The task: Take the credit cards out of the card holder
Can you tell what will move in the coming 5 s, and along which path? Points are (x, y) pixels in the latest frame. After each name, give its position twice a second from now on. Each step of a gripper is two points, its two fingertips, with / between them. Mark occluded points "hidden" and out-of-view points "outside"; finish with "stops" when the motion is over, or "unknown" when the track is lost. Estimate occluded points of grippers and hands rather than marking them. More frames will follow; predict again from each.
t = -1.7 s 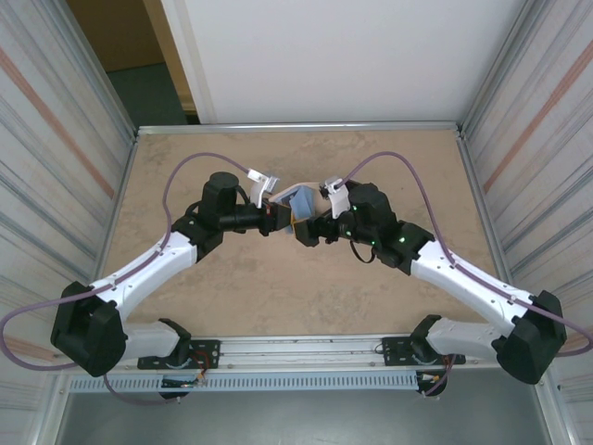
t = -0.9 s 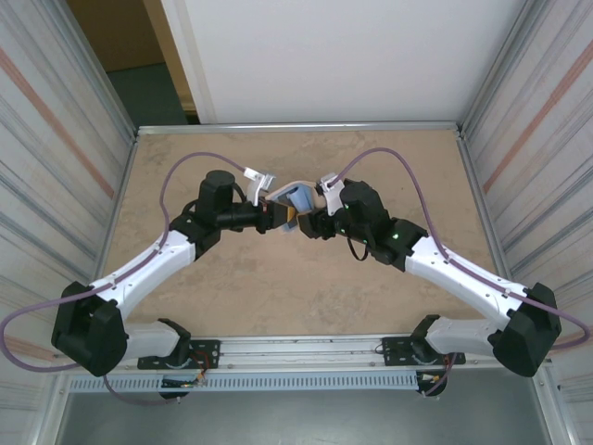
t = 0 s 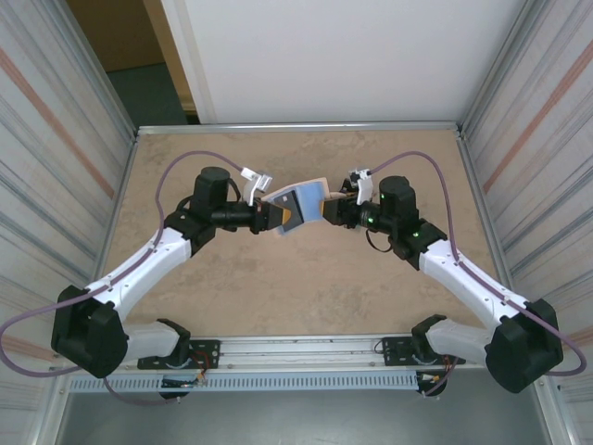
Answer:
pink card holder with blue sleeves: (297, 205) (296, 206) (301, 212) (306, 219) (308, 227) (308, 239) (308, 251) (311, 256) stops
black credit card: (288, 210) (286, 210) (291, 216) (295, 222) (297, 230) (297, 241) (296, 252) (300, 255) stops
robot's left gripper: (289, 211)/(291, 212) (287, 210)/(288, 211) (284, 207)/(289, 211) (281, 212)/(292, 216) (259, 209)/(280, 212) (251, 209)/(276, 212) (257, 214)/(281, 218) (259, 215)/(285, 220) (264, 222)/(288, 230) (283, 241)/(294, 244) (290, 247)/(296, 249)
robot's right gripper: (320, 201)/(329, 198) (317, 199)/(318, 198) (317, 200)/(318, 200) (320, 205)/(321, 205) (329, 218)/(329, 218) (319, 232)/(320, 233) (324, 241)/(324, 242) (330, 250)/(336, 256) (352, 240)/(362, 247) (328, 233)/(335, 235) (315, 247)/(320, 248)

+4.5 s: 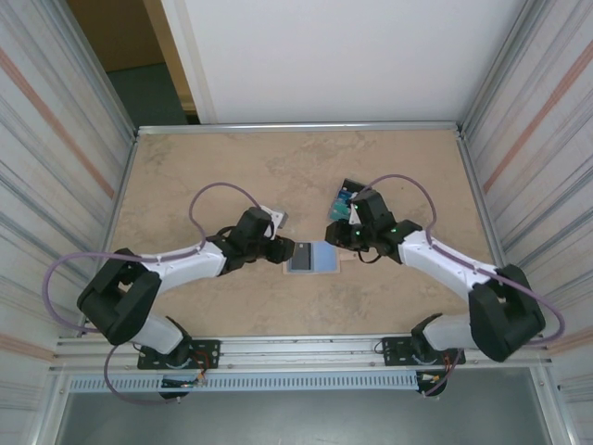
robot's left gripper: (283, 241)/(294, 244) (290, 247)/(296, 249) (293, 249)/(298, 251) (293, 251)/(297, 252) (293, 251)/(297, 253) (293, 252)/(296, 253) (294, 250)/(294, 250) (294, 249)/(295, 249) (295, 244)/(297, 245) (305, 245)/(306, 246) (306, 248)/(306, 249)
robot's right gripper: (327, 233)/(334, 235) (315, 247)/(319, 248) (310, 248)/(313, 249) (309, 249)/(312, 250) (308, 246)/(309, 247) (309, 247)/(309, 247) (313, 249)/(313, 249) (316, 247)/(316, 247) (318, 247)/(318, 247) stops

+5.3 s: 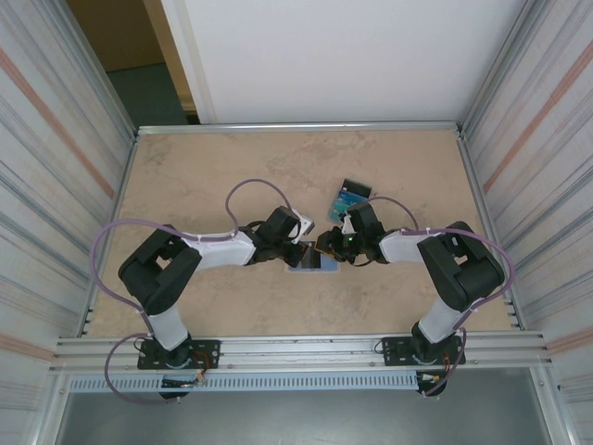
black credit card: (310, 255) (308, 255) (306, 255) (308, 257) (310, 256) (313, 255) (316, 254) (321, 252) (325, 250) (334, 236) (348, 205)
robot's left gripper: (306, 249)/(306, 249) (306, 249)/(306, 249) (307, 249)/(307, 249) (304, 248)/(306, 249) (306, 248)/(307, 249) (308, 253)/(308, 253) (309, 253)/(309, 253) (310, 252)/(310, 253) (309, 252)/(309, 252) (300, 237)/(313, 245) (276, 225)/(304, 239)
robot's right gripper: (316, 245)/(321, 249) (313, 246)/(317, 249) (313, 249)/(313, 249) (318, 252)/(318, 252) (322, 251)/(323, 251) (324, 249)/(324, 249) (320, 248)/(323, 250) (317, 246)/(317, 246) (326, 247)/(326, 247) (336, 225)/(337, 225) (351, 196)/(351, 196)

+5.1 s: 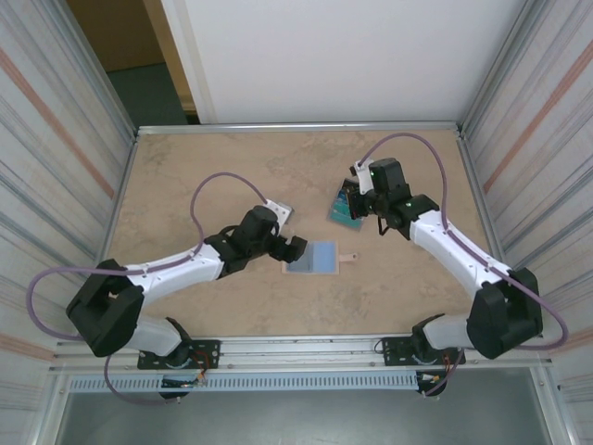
black credit card: (351, 198) (354, 187) (359, 181) (356, 184) (355, 186) (354, 184) (355, 185) hidden hidden hidden (356, 185)
robot's left gripper: (275, 225)/(303, 238) (270, 222)/(299, 236) (265, 220)/(294, 231) (262, 221)/(291, 231) (258, 222)/(288, 232) (256, 221)/(285, 231) (255, 221)/(285, 231) (255, 218)/(284, 228) (247, 211)/(278, 217) (222, 216)/(251, 210) (216, 221)/(245, 214)
robot's right gripper: (352, 193)/(352, 193) (357, 174)/(357, 174) (360, 169)/(360, 169) (357, 176)/(357, 175) (354, 180)/(354, 180) (350, 179)/(351, 179) (353, 181)/(354, 180) (352, 181)/(355, 178) (349, 177)/(355, 173) (326, 214)/(338, 211) (307, 247)/(322, 243)

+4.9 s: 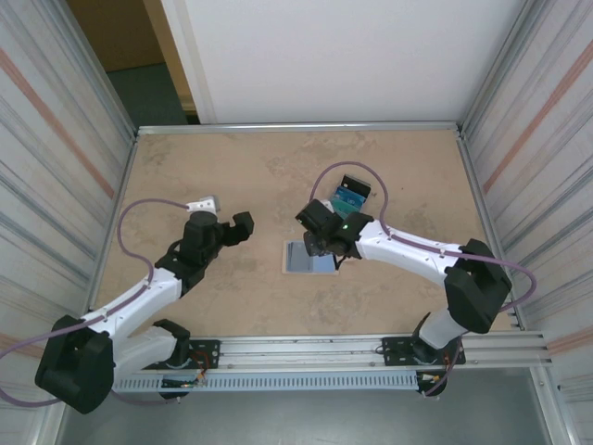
robot's left gripper: (218, 220)/(246, 212) (213, 222)/(242, 214) (213, 223)/(243, 215) (213, 226)/(243, 217) (213, 227)/(243, 219) (219, 222)/(247, 215) (234, 218)/(262, 218) (252, 218)/(282, 226) (259, 225)/(288, 236) (265, 236)/(292, 250) (264, 238)/(291, 252)
robot's right gripper: (312, 240)/(327, 237) (294, 261)/(308, 257) (288, 259)/(304, 255) (290, 262)/(305, 259) (293, 261)/(304, 259) (298, 259)/(304, 258) (307, 260)/(317, 258) (322, 260)/(332, 260) (333, 250)/(341, 252) (316, 242)/(323, 245) (309, 248)/(313, 250)

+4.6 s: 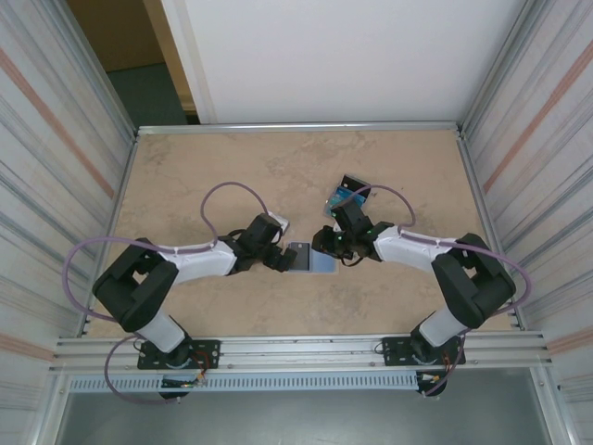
black credit card: (299, 257) (299, 257) (299, 256) (298, 256) (297, 255) (300, 256) (305, 256) (309, 256) (311, 256) stops
robot's left gripper: (264, 238)/(291, 252) (264, 238)/(291, 253) (265, 238)/(292, 252) (265, 238)/(292, 252) (263, 237)/(290, 251) (264, 238)/(291, 252) (264, 238)/(291, 252) (264, 236)/(292, 251) (279, 228)/(305, 245) (280, 232)/(305, 250) (282, 233)/(307, 251)
robot's right gripper: (314, 243)/(320, 246) (309, 249)/(312, 251) (309, 253)/(311, 254) (307, 252)/(309, 254) (306, 251)/(306, 252) (309, 253)/(309, 253) (315, 253)/(315, 253) (319, 252)/(319, 252) (320, 252)/(320, 252) (325, 249)/(325, 249) (317, 247)/(320, 248)

